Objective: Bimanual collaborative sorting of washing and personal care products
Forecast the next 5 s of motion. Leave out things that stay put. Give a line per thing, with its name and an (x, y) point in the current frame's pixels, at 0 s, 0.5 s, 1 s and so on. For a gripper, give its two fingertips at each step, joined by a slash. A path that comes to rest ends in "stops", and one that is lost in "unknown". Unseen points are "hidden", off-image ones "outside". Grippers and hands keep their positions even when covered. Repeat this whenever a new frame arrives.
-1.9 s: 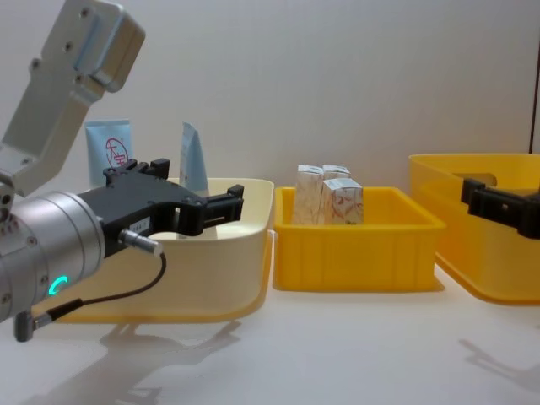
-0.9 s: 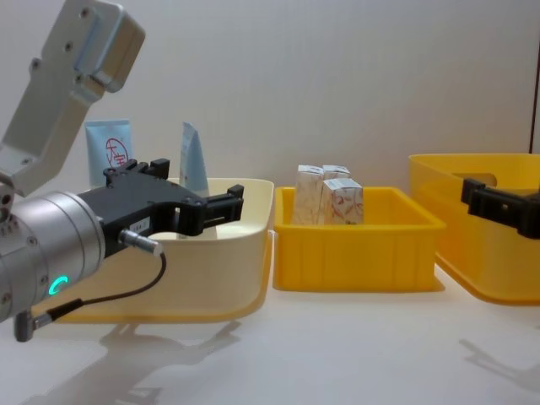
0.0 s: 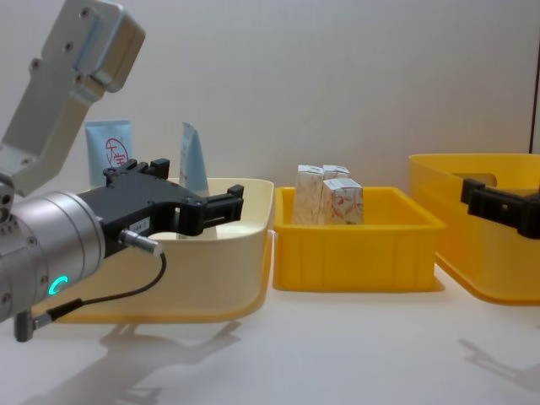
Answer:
orange-patterned tissue pack: (343, 221) (343, 221) (343, 221) (343, 221) (343, 221) (343, 221) (342, 221) (338, 220) (338, 211) (349, 164) (371, 111)
right gripper: (467, 191)/(538, 182) (419, 170)/(492, 160) (364, 135)/(421, 128) (329, 127)/(376, 119) (318, 158)/(374, 148) (313, 196)/(375, 189) (306, 202)/(364, 195) (313, 202)/(353, 198) (318, 193)/(352, 189) (329, 143)/(363, 140) (351, 90)/(384, 88)

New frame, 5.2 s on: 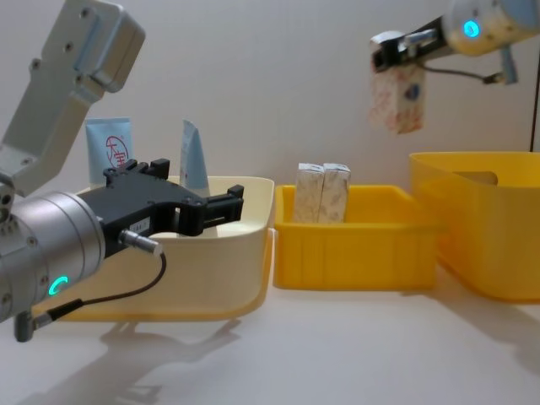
orange-patterned tissue pack: (397, 83) (478, 72) (521, 179) hidden hidden hidden hidden hidden hidden hidden hidden
blue and white cleanser tube: (196, 199) (196, 199) (196, 199) (196, 199) (196, 199) (196, 199) (196, 199) (196, 199) (190, 198) (184, 197) (177, 197)
left gripper: (162, 170)/(236, 199) (162, 170)/(236, 199) (162, 170)/(236, 199) (162, 170)/(236, 199) (167, 157)/(238, 185) (171, 144)/(240, 171) (167, 132)/(234, 158) (169, 144)/(231, 170) (170, 151)/(218, 169) (171, 158)/(205, 168) (178, 160)/(197, 165)
right gripper: (377, 62)/(409, 61) (456, 54)/(487, 55) (483, 83)/(532, 84) (486, 94)/(538, 94) (488, 95)/(538, 96) stops

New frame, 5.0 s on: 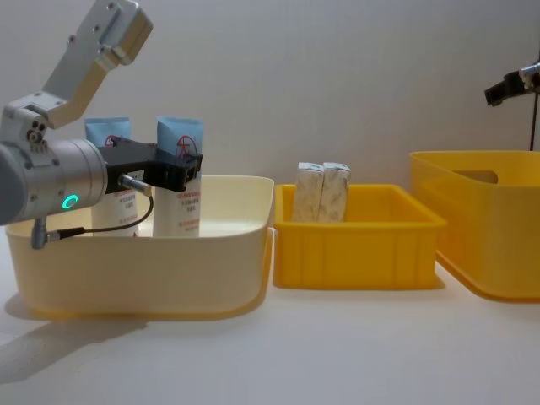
blue and white cleanser tube: (177, 197) (175, 197) (174, 197) (168, 145) (167, 105) (165, 65) (166, 35) (169, 25) (167, 23) stops
left gripper: (178, 160)/(197, 165) (179, 160)/(195, 165) (179, 159)/(194, 165) (174, 105)/(190, 110) (171, 59)/(187, 64) (168, 18)/(184, 22) (165, 0)/(180, 0) (167, 0)/(183, 0) (165, 0)/(180, 0) stops
right gripper: (489, 97)/(538, 98) (489, 97)/(538, 98) (489, 97)/(538, 98) (489, 97)/(538, 98) (489, 97)/(538, 98) (488, 97)/(538, 98) (478, 99)/(534, 97) (449, 98)/(503, 91) (415, 94)/(465, 84) (381, 91)/(427, 76) (343, 86)/(386, 67)

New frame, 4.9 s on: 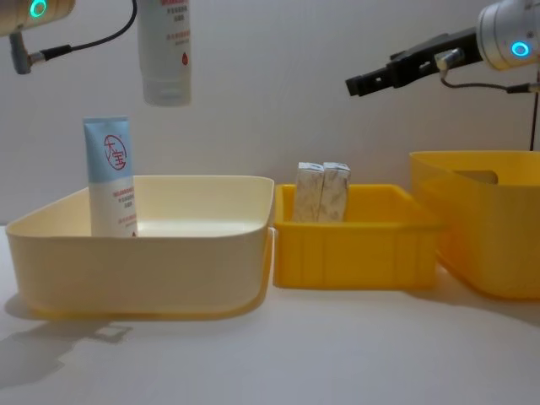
blue and white cleanser tube: (164, 22) (165, 26) (162, 31) (164, 35) (167, 39) (172, 36) (185, 26) stops
left gripper: (161, 0)/(176, 0) (162, 0)/(177, 0) (160, 0)/(175, 0) (163, 0)/(178, 0) (166, 0)/(181, 0) (170, 0)/(185, 0) (181, 0)/(196, 0) stops
right gripper: (350, 87)/(393, 68) (315, 84)/(355, 62) (282, 78)/(321, 67) (261, 56)/(298, 56) (247, 54)/(285, 54) (226, 73)/(265, 67) (206, 88)/(245, 79) (189, 93)/(229, 85) (173, 93)/(214, 85) (163, 91)/(202, 85) (163, 90)/(185, 86)

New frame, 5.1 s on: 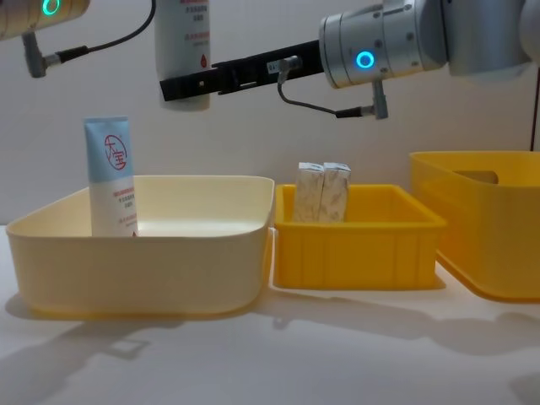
blue and white cleanser tube: (182, 26) (182, 26) (183, 25) (237, 21) (292, 16) (351, 12) (426, 13) (476, 26) (496, 31) (502, 33) (502, 35)
right gripper: (164, 90)/(181, 87) (164, 90)/(181, 87) (164, 89)/(181, 86) (219, 83)/(237, 81) (275, 77)/(293, 75) (337, 71)/(355, 70) (417, 70)/(438, 68) (475, 82)/(499, 80) (498, 88)/(522, 85) (505, 89)/(531, 86) (506, 90)/(538, 87)

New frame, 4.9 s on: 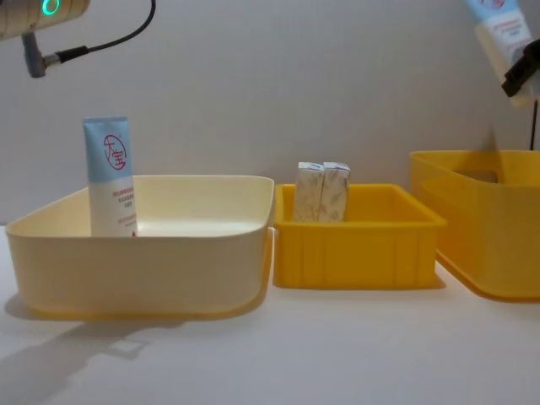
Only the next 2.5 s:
right gripper: (507, 89)/(538, 87) (503, 91)/(538, 89) (499, 81)/(538, 81) (492, 63)/(538, 63) (478, 22)/(529, 20) outside

